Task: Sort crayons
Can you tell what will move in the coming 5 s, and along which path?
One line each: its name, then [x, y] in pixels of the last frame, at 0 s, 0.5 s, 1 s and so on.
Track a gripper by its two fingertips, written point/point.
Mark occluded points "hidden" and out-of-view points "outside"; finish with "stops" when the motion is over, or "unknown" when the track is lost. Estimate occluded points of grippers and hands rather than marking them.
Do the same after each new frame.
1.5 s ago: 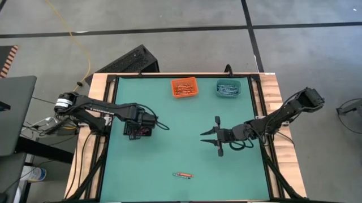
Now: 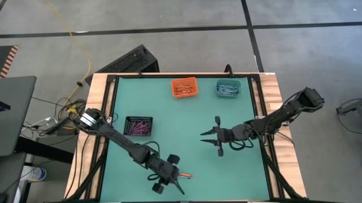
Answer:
teal crayon: [182, 176] [182, 176] [182, 176] [182, 177] [181, 178] [179, 169] [181, 152] [183, 136] [182, 133] [180, 133] [178, 133]
orange crayon: [185, 174] [185, 174] [184, 174] [185, 175] [187, 176] [187, 170] [190, 163] [192, 155] [193, 153] stops
robot's left gripper: [178, 180]/[176, 183] [177, 173]/[175, 177] [175, 172]/[173, 175] [176, 172]/[174, 176] [175, 175]/[174, 178] [174, 167]/[173, 168] [179, 152]/[179, 152] [189, 134]/[189, 135] [181, 135]/[181, 135] [181, 134]/[181, 134] [180, 132]/[180, 133]
robot's right gripper: [201, 140]/[200, 135] [201, 140]/[201, 135] [201, 140]/[201, 135] [201, 140]/[201, 135] [201, 140]/[200, 135] [201, 139]/[200, 134] [201, 139]/[201, 134] [198, 143]/[197, 138] [191, 139]/[191, 133] [182, 141]/[182, 129] [181, 136]/[181, 127]

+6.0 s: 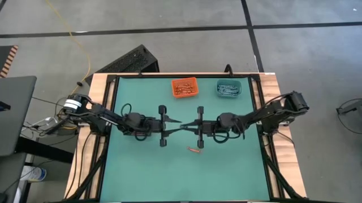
teal crayon: [179, 129] [203, 106] [222, 88] [225, 88] stops
orange crayon: [194, 150] [194, 150] [195, 150] [195, 150] [195, 150] [195, 150] [195, 150] [195, 150] [194, 150] [195, 147] [192, 136]
robot's left gripper: [181, 122]/[182, 128] [168, 118]/[170, 125] [165, 120]/[166, 126] [165, 121]/[166, 127] [166, 120]/[167, 126] [178, 138]/[177, 145] [193, 150]/[191, 157] [195, 146]/[193, 152] [193, 148]/[192, 153] [194, 149]/[194, 150] [194, 121]/[194, 122]
robot's right gripper: [181, 127]/[181, 126] [203, 97]/[203, 97] [222, 87]/[222, 87] [226, 87]/[226, 86] [228, 88]/[228, 84] [219, 107]/[220, 103] [218, 149]/[217, 145] stops

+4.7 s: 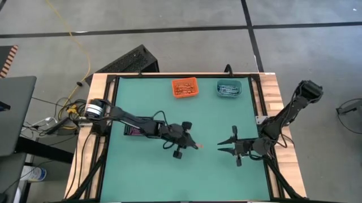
orange crayon: [196, 144] [190, 130] [184, 116] [179, 101] [180, 97] [182, 92] [182, 89] stops
robot's left gripper: [196, 144]/[196, 145] [190, 104]/[191, 105] [182, 100]/[182, 101] [180, 101]/[180, 101] [176, 95]/[177, 96] [184, 98]/[184, 98] [183, 84]/[183, 85] [182, 81]/[183, 82] [175, 73]/[177, 77] [162, 87]/[164, 91] [152, 102]/[152, 107]
robot's right gripper: [218, 149]/[218, 145] [218, 149]/[218, 145] [218, 149]/[218, 145] [218, 149]/[218, 145] [217, 147]/[217, 143] [217, 147]/[217, 143] [217, 148]/[217, 143] [214, 140]/[214, 135] [212, 136]/[213, 132] [203, 118]/[204, 116] [218, 109]/[218, 109]

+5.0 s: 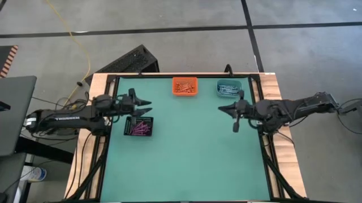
robot's left gripper: [152, 102]/[152, 107] [145, 105]/[145, 110] [142, 109]/[142, 114] [143, 110]/[143, 115] [144, 113]/[144, 117] [141, 108]/[142, 113] [144, 115]/[144, 119] stops
robot's right gripper: [218, 109]/[218, 109] [219, 111]/[219, 111] [222, 114]/[222, 114] stops

